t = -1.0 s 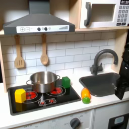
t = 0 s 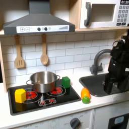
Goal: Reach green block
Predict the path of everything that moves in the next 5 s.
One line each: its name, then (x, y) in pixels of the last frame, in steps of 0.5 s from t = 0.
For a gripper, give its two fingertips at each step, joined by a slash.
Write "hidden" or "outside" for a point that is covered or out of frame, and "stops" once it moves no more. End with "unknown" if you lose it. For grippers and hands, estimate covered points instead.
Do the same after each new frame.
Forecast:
gripper: (109, 93)/(120, 90) (98, 88)/(108, 85) (87, 82)/(97, 80) (77, 78)/(87, 77) (70, 77)/(79, 75) (66, 77)/(75, 75) (63, 77)/(72, 75) (61, 79)/(70, 77) (61, 79)/(70, 77) (62, 80)/(71, 78) (63, 80)/(71, 79)

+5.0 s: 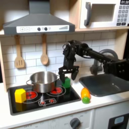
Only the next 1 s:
gripper: (63, 80)/(71, 79) (62, 83)/(71, 82) (62, 85)/(71, 84)

